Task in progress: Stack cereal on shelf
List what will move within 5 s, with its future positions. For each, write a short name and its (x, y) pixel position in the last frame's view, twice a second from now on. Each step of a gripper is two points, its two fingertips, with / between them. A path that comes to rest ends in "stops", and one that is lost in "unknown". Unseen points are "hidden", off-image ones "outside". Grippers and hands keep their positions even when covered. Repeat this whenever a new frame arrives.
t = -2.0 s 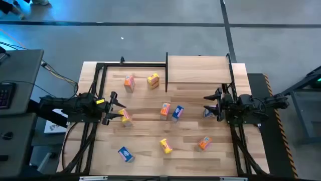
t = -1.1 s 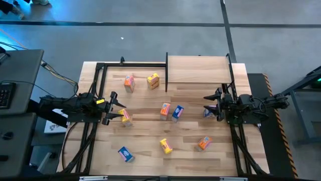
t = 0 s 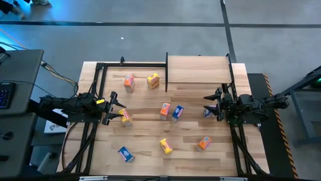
robot's right gripper: (204, 106)/(204, 98) (204, 106)/(204, 98) (204, 106)/(204, 98) (204, 106)/(204, 98) (204, 106)/(204, 98) (204, 105)/(204, 97) (203, 104)/(204, 96) (208, 100)/(208, 91) (213, 95)/(213, 85) (211, 100)/(212, 91) (213, 109)/(213, 99)

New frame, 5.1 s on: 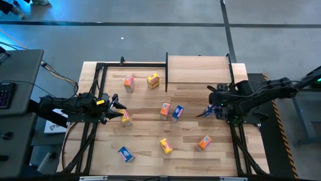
blue cereal box: (212, 111) (212, 111) (212, 111) (212, 111) (211, 110) (208, 105) (206, 89) (208, 68) (213, 55) (215, 54) (217, 56)
robot's right gripper: (212, 110)/(213, 100) (213, 113)/(213, 104) (214, 114)/(214, 105) (214, 114)/(214, 107) (213, 114)/(214, 108) (211, 107)/(212, 101) (211, 93)/(213, 87) (216, 70)/(219, 64) (221, 56)/(224, 50) (220, 58)/(222, 52) (221, 60)/(223, 54)

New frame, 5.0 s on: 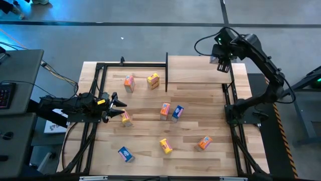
robot's right gripper: (221, 60)/(223, 54) (220, 60)/(222, 55) (218, 60)/(220, 54) (218, 60)/(219, 55) (217, 61)/(218, 56) (217, 62)/(218, 56) (218, 61)/(220, 55) (219, 60)/(221, 53) (221, 59)/(224, 51) (223, 56)/(226, 48) (217, 65)/(221, 58)

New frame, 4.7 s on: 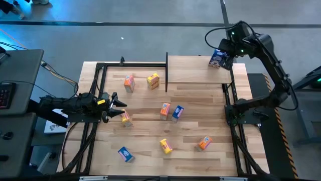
robot's right gripper: (221, 59)/(224, 51) (215, 67)/(219, 60) (212, 67)/(217, 62) (211, 67)/(217, 61) (211, 68)/(215, 63) (214, 71)/(219, 65) (218, 79)/(223, 73) (210, 88)/(214, 82) (210, 79)/(216, 73) (210, 72)/(217, 68) (214, 67)/(221, 64)

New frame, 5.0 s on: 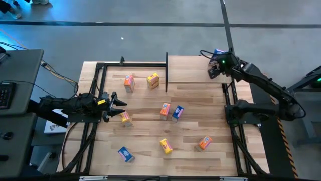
robot's left gripper: (127, 105)/(125, 111) (127, 105)/(125, 111) (127, 105)/(125, 111) (127, 105)/(125, 111) (127, 105)/(125, 110) (125, 100)/(122, 105) (117, 89)/(116, 95) (112, 72)/(115, 77) (113, 64)/(117, 70) (114, 59)/(120, 64) (119, 60)/(125, 63)
robot's right gripper: (214, 67)/(221, 64) (215, 67)/(222, 64) (213, 66)/(220, 63) (214, 65)/(222, 62) (211, 68)/(218, 64) (203, 68)/(209, 64) (202, 62)/(208, 58) (203, 62)/(208, 57) (203, 63)/(208, 58) stops

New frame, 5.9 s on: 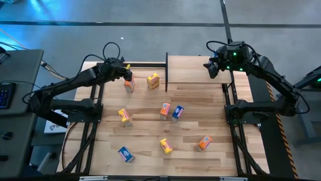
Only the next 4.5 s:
robot's left gripper: (124, 68)/(130, 70) (129, 71)/(134, 73) (130, 73)/(135, 75) (132, 73)/(136, 76) (138, 71)/(142, 75) (137, 71)/(141, 74) (134, 69)/(138, 72) (133, 70)/(137, 72) (124, 70)/(130, 72) (123, 74)/(128, 76)

